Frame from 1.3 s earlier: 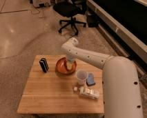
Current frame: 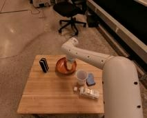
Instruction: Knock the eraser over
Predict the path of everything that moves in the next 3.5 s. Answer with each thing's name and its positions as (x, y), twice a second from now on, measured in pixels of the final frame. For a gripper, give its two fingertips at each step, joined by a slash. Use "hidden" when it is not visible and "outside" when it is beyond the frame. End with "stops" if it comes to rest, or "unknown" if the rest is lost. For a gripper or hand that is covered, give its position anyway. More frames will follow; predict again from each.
black eraser with white stripes: (44, 65) (44, 65) (44, 65) (44, 65) (44, 65) (44, 65) (43, 65) (41, 64)
robot's right gripper: (73, 59)/(69, 70) (73, 59)/(69, 70) (71, 59)/(67, 70) (64, 59)/(60, 69) (57, 57)/(54, 68) (52, 56)/(48, 66) (46, 54)/(42, 65) (40, 54)/(38, 65)

